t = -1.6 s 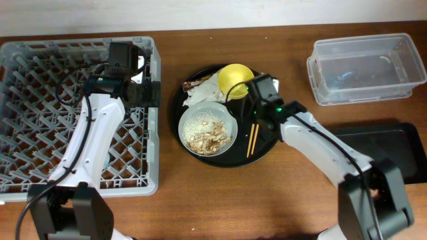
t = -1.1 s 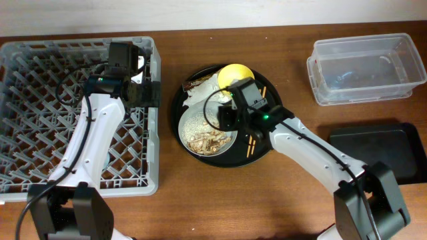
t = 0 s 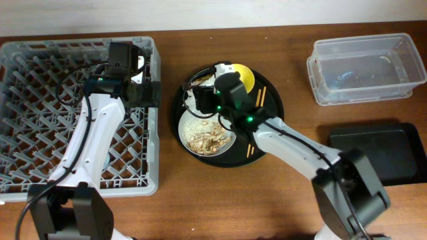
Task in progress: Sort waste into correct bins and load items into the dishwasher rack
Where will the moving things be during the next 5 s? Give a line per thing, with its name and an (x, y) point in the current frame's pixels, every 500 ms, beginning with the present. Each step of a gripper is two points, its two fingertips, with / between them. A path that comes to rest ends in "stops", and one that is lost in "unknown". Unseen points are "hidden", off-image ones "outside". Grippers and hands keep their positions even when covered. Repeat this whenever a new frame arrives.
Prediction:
large crumpled white napkin: (211, 89) (211, 89) (211, 89) (211, 90) (208, 86) (228, 60) (346, 46) (363, 81) stops
robot's right gripper: (195, 89)/(212, 88) (194, 67)/(212, 69) (190, 84)/(206, 87) (199, 95)/(201, 95) (202, 79)/(202, 79) (220, 36)/(220, 36) (373, 18)/(373, 18) (316, 28)/(339, 41) (189, 64)/(214, 68) (189, 79)/(210, 89) (200, 87)/(201, 88)

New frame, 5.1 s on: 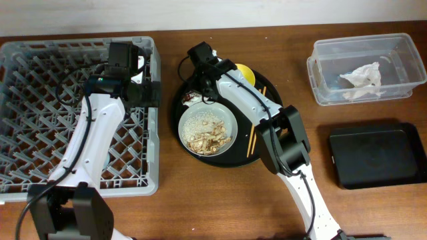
small crumpled white napkin: (197, 95) (197, 93) (197, 92) (197, 92) (197, 92) (197, 93) (210, 65) (302, 61) hidden hidden (357, 71)
brown and gold wrapper: (197, 90) (228, 59) (307, 58) (349, 69) (348, 72) (348, 72) (348, 72) (348, 72) hidden hidden (348, 72)
robot's right gripper: (201, 88)/(201, 88) (201, 54)/(201, 54) (351, 28)/(353, 30) (336, 35)/(353, 48) (203, 72)/(231, 71) (180, 86)/(204, 87) (195, 93)/(195, 93) (351, 25)/(353, 26) (353, 36)/(380, 58) (259, 71)/(283, 72) (241, 94)/(261, 95)

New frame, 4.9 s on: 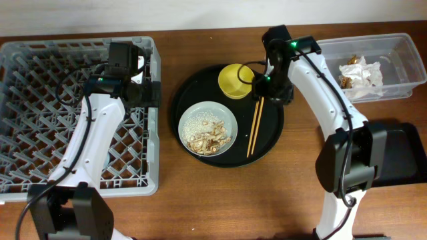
yellow bowl: (236, 81) (236, 81) (236, 81) (236, 81) (236, 81) (236, 81) hidden hidden hidden (106, 51) (87, 49)
robot's left gripper: (119, 94)/(154, 95) (119, 94)/(154, 95) (131, 92)/(163, 88) (175, 96)/(205, 97) (218, 85)/(242, 106) (241, 71)/(262, 87) (247, 86)/(256, 93) (251, 82)/(251, 82) (143, 22)/(143, 22) (96, 42)/(96, 40) (60, 44)/(57, 26)
robot's right gripper: (252, 100)/(270, 102) (264, 75)/(298, 82) (233, 106)/(268, 103) (294, 71)/(327, 83) (336, 70)/(367, 89) stops

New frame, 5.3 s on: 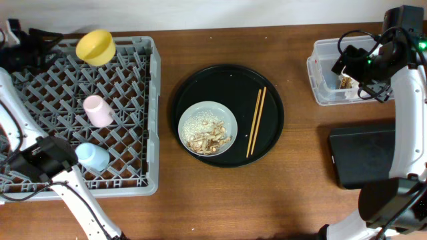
yellow bowl: (96, 47) (97, 49) (100, 51) (111, 44) (114, 49) (98, 51) (106, 53) (105, 59) (101, 69) (98, 75) (98, 76)
robot's left gripper: (62, 50)/(64, 36) (101, 37)/(111, 33) (108, 54)/(120, 52) (124, 38)/(124, 38) (109, 40)/(109, 40) (91, 46)/(91, 46) (100, 44)/(100, 44) (86, 74)/(79, 50) (104, 50)/(104, 50) (62, 81)/(62, 81) (99, 54)/(99, 54)

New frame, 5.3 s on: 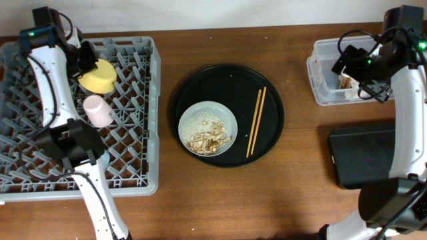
robot's left gripper: (97, 68)/(97, 68) (71, 56)/(71, 56) (177, 78)/(212, 78) (200, 84)/(215, 84) (255, 118)/(269, 123) (260, 111)/(274, 115) (258, 109)/(272, 113) (258, 114)/(270, 119) (250, 106)/(261, 110) (235, 95)/(247, 97) (249, 107)/(260, 111)

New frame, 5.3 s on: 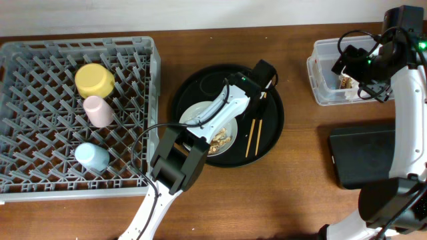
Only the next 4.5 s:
wooden chopstick: (253, 123) (250, 124) (247, 122) (160, 88) (144, 85) (141, 88) (137, 90) hidden hidden hidden
robot's left gripper: (249, 108)/(260, 112) (251, 110)/(257, 113) (253, 115)/(253, 115) (160, 65)/(160, 65) (135, 59)/(135, 59) (126, 73)/(155, 69) (130, 93)/(152, 87) (135, 93)/(154, 87) (196, 88)/(215, 89) (261, 121)/(276, 129)

